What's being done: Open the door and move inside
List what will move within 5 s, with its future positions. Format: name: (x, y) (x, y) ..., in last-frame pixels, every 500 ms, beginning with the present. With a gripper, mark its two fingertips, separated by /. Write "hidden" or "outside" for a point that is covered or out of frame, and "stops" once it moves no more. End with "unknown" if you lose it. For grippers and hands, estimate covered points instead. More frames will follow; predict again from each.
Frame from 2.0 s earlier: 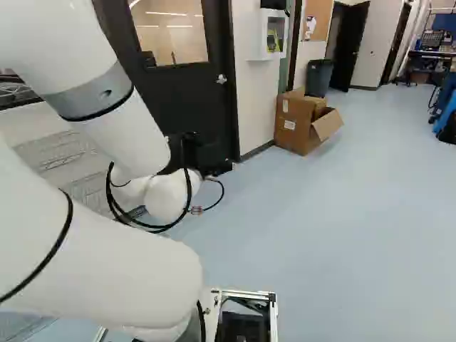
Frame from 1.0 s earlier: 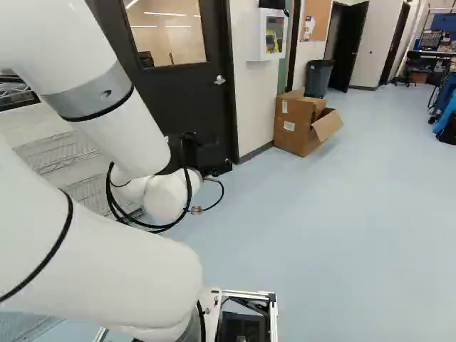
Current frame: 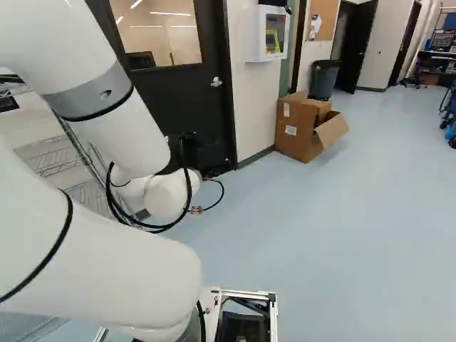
black door with window: (170, 85) (192, 88) (211, 91) (214, 94) (199, 97) (182, 101) (164, 104) (156, 107) stops
black robot gripper: (212, 149)/(224, 151) (212, 149)/(224, 151) (212, 149)/(224, 151) (212, 149)/(224, 151) (212, 149)/(224, 151) (212, 149)/(224, 151) (212, 149)/(224, 151) (213, 147)/(225, 149) (214, 144)/(226, 146) (215, 136)/(227, 138) (216, 127)/(228, 129)

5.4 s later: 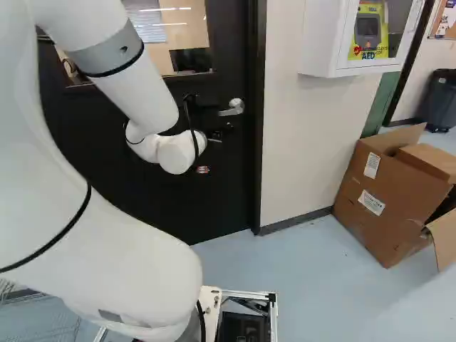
black robot gripper: (217, 120)/(229, 121) (218, 113)/(230, 114) (219, 103)/(232, 105) (219, 100)/(232, 101) (220, 105)/(232, 106) (222, 111)/(233, 113) (222, 116)/(233, 117) (221, 117)/(232, 118) (220, 118)/(231, 119) (218, 118)/(228, 119) (213, 117)/(223, 118)

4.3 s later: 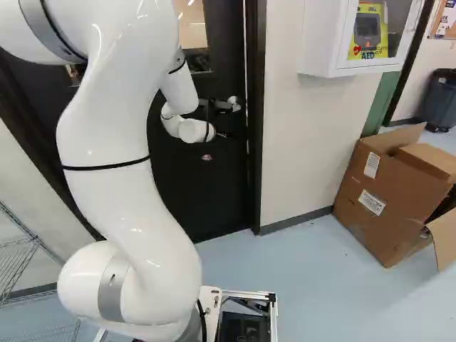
black door with window: (148, 107) (145, 106) (143, 106) (140, 105) (137, 105) (134, 104) (130, 103) (125, 103) stops
black robot gripper: (219, 118)/(230, 120) (215, 117)/(225, 119) (211, 116)/(221, 118) (207, 115)/(216, 117) (197, 115)/(206, 117) (188, 115)/(197, 116) (181, 115)/(190, 116) (175, 115)/(184, 115) (173, 115)/(181, 115) stops

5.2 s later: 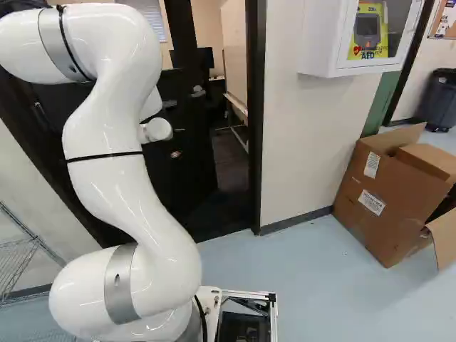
black door with window: (123, 102) (123, 102) (123, 102) (123, 102) (123, 102) (123, 102) (123, 102) (122, 102) (122, 101) (129, 103) (142, 104)
black robot gripper: (172, 117)/(182, 117) (174, 118)/(184, 118) (177, 120)/(188, 120) (182, 123)/(192, 122) (186, 127)/(198, 126) (190, 129)/(201, 128) (193, 130)/(205, 130) stops

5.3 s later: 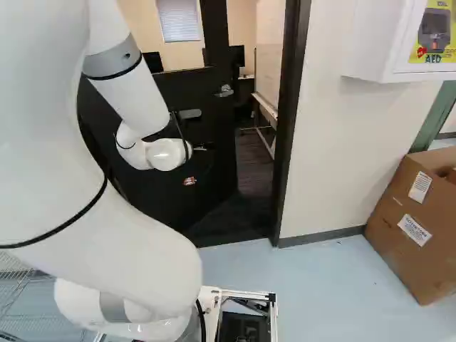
black door with window: (150, 105) (155, 107) (152, 110) (149, 113) (146, 115) (143, 118) (143, 118) (139, 117) (132, 116) (124, 114) (116, 113)
black robot gripper: (195, 131)/(207, 131) (195, 131)/(207, 131) (195, 131)/(207, 131) (195, 131)/(207, 131) (195, 131)/(207, 131) (195, 130)/(207, 130) (193, 127)/(205, 127) (190, 125)/(201, 125) (185, 122)/(196, 123) (179, 121)/(189, 122) (172, 120)/(182, 120)

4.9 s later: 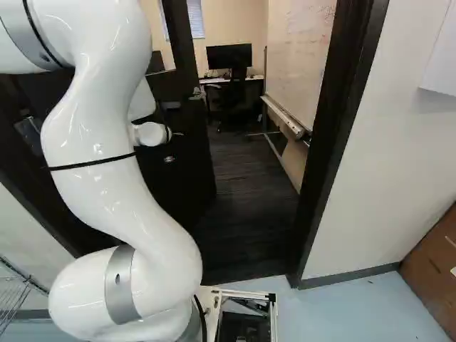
black door with window: (117, 113) (109, 112) (102, 112) (93, 111) (84, 111) (76, 112) (70, 113) stops
black robot gripper: (172, 120)/(182, 120) (166, 119)/(175, 120) (159, 119)/(168, 120) (151, 120)/(160, 120) (145, 120)/(155, 120) (143, 120)/(152, 120) (146, 120)/(155, 120) (154, 120)/(163, 120) (163, 119)/(172, 120) (169, 119)/(179, 120) (171, 119)/(181, 120)

